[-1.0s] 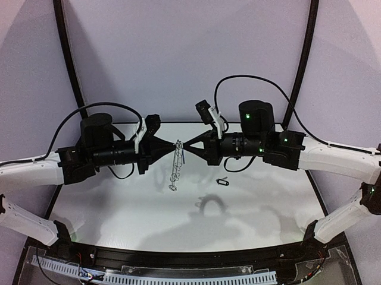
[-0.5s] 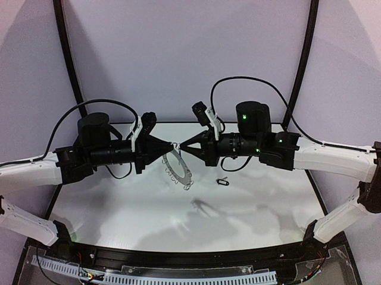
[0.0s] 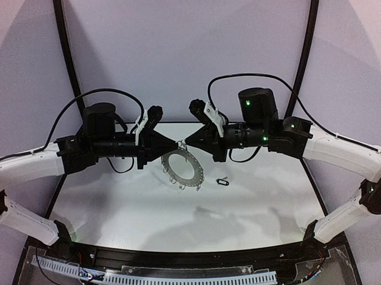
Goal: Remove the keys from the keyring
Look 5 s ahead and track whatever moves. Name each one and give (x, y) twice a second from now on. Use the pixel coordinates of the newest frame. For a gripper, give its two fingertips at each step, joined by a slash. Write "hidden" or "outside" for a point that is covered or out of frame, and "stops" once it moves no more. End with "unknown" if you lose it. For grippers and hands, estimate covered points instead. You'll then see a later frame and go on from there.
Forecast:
flat metal keyring disc with small rings: (182, 167) (187, 170) (186, 170) (185, 166) (188, 172) (190, 182) (188, 190) (189, 192) (185, 189) (185, 185) (183, 184)
key with blue tag: (186, 152) (192, 151) (192, 151) (191, 149) (193, 155) (195, 164) (197, 170) (196, 171) (192, 169) (190, 166) (188, 163)
left gripper: (178, 144)/(178, 147) (186, 147)/(186, 150) (174, 145)/(177, 154) (157, 137)/(166, 156) (155, 133)/(166, 155) (161, 130)/(171, 154) (177, 135)/(178, 160) (186, 146)/(181, 167) (188, 159)/(181, 172) (184, 160)/(178, 175) (181, 162)/(177, 177)
right gripper: (185, 140)/(185, 142) (188, 140)/(188, 143) (184, 140)/(184, 143) (185, 138)/(185, 141) (186, 145)/(187, 148) (187, 155)/(188, 158) (189, 163)/(190, 165) (188, 163)/(188, 166) (184, 160)/(185, 163) (183, 157)/(184, 160) (182, 154)/(183, 157)

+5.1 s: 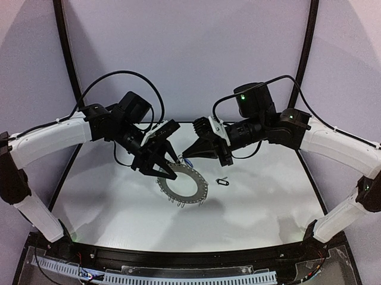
flat metal keyring disc with small rings: (182, 183) (183, 181) (183, 179) (185, 171) (182, 168) (180, 184) (168, 202) (155, 214) stops
key with blue tag: (188, 162) (191, 158) (194, 155) (190, 154) (188, 156) (187, 155) (195, 151) (209, 153) (233, 178) (241, 200) (243, 201)
left gripper: (180, 163)/(176, 178) (180, 161)/(178, 172) (184, 160)/(183, 163) (183, 151)/(183, 154) (182, 148)/(181, 152) (182, 148)/(183, 154) (167, 142)/(172, 148) (140, 137)/(149, 141) (108, 139)/(115, 148) (103, 137)/(110, 147) (95, 133)/(103, 143)
right gripper: (182, 153)/(183, 156) (184, 150)/(184, 153) (184, 148)/(185, 151) (182, 145)/(182, 148) (181, 145)/(181, 148) (182, 145)/(182, 148) (192, 144)/(192, 147) (210, 146)/(210, 149) (232, 170)/(234, 172) (237, 184)/(243, 188) (260, 148)/(268, 150)

